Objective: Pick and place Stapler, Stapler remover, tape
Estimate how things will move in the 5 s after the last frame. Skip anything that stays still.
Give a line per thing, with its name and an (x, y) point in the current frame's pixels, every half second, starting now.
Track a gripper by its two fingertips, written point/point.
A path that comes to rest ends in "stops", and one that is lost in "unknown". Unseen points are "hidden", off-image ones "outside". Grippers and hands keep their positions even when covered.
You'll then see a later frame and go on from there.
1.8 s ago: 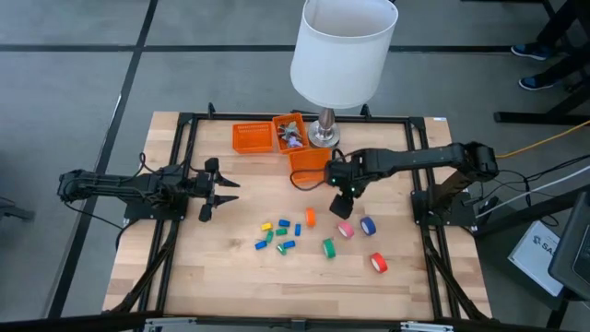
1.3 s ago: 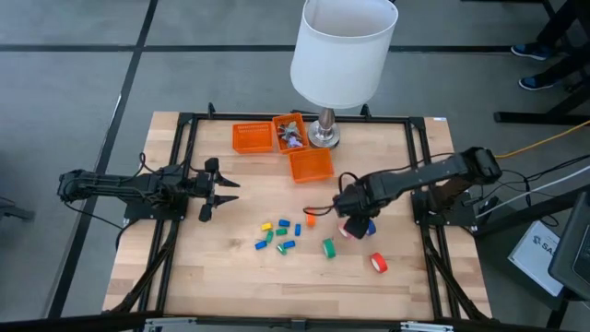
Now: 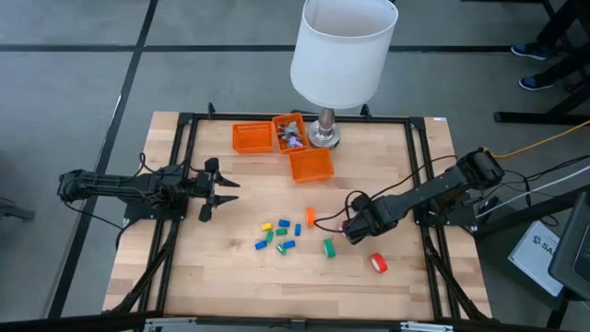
right gripper: (365, 218)/(371, 232) (365, 218)/(371, 232) (360, 203)/(364, 217) (347, 179)/(348, 193) (334, 161)/(332, 175) (331, 157)/(328, 171) (327, 153)/(324, 167) (326, 152)/(323, 166) (325, 150)/(321, 168) (319, 153)/(315, 173) (313, 172)/(312, 191)

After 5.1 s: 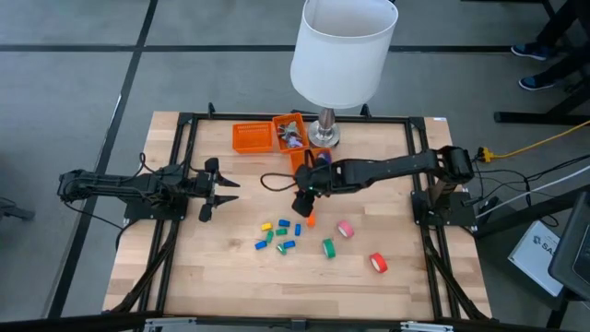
right gripper: (313, 176)/(312, 196) (311, 184)/(312, 203) (310, 191)/(312, 211) (309, 198)/(312, 219) (310, 203)/(314, 223) (310, 204)/(314, 224) (310, 204)/(313, 223) stops

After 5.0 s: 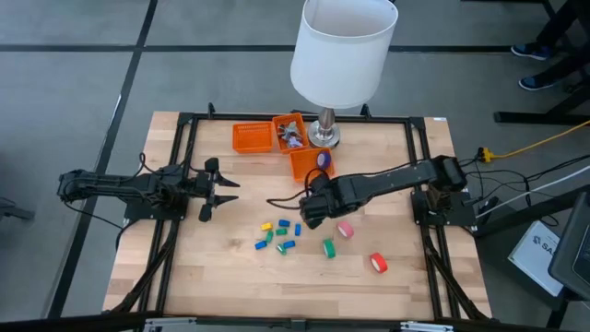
right gripper: (313, 201)/(317, 220) (311, 204)/(314, 224) (310, 205)/(313, 225) (309, 207)/(312, 225) (309, 208)/(312, 224) (309, 208)/(311, 222) (309, 195)/(310, 209) (310, 170)/(308, 185) (309, 158)/(306, 172) (308, 157)/(303, 173) (311, 163)/(307, 182)

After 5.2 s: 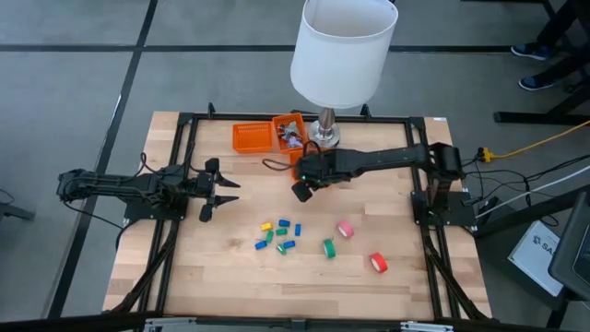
right gripper: (312, 165)/(309, 185) (316, 182)/(316, 202) (324, 199)/(327, 219) (324, 199)/(328, 219) (326, 223)/(334, 243) (326, 234)/(334, 253) (326, 239)/(333, 256) (326, 241)/(331, 255) (322, 235)/(327, 249) (319, 212)/(322, 226) (318, 184)/(319, 199)

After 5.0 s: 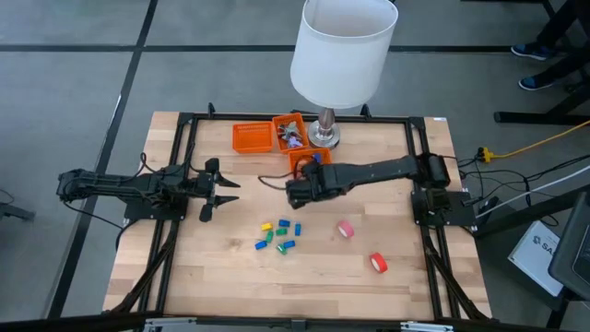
right gripper: (318, 184)/(319, 199) (325, 165)/(324, 179) (328, 153)/(327, 167) (327, 152)/(325, 167) (327, 151)/(325, 168) (331, 152)/(328, 171) (337, 178)/(337, 197) (341, 209)/(346, 228) (342, 218)/(348, 235) (343, 221)/(348, 235) (332, 212)/(336, 226)

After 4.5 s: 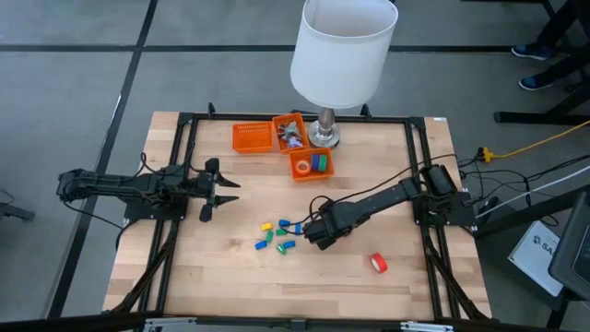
pink tape roll: (346, 229) hidden hidden hidden hidden hidden (305, 165) (305, 162) (302, 163) stops
right gripper: (343, 221)/(348, 235) (332, 212)/(336, 226) (322, 202)/(324, 216) (312, 192)/(314, 206) (306, 180)/(307, 194) (305, 167)/(305, 181) (306, 157)/(304, 171) (308, 151)/(304, 167) (310, 155)/(306, 175) (314, 174)/(314, 194) (321, 198)/(325, 218)

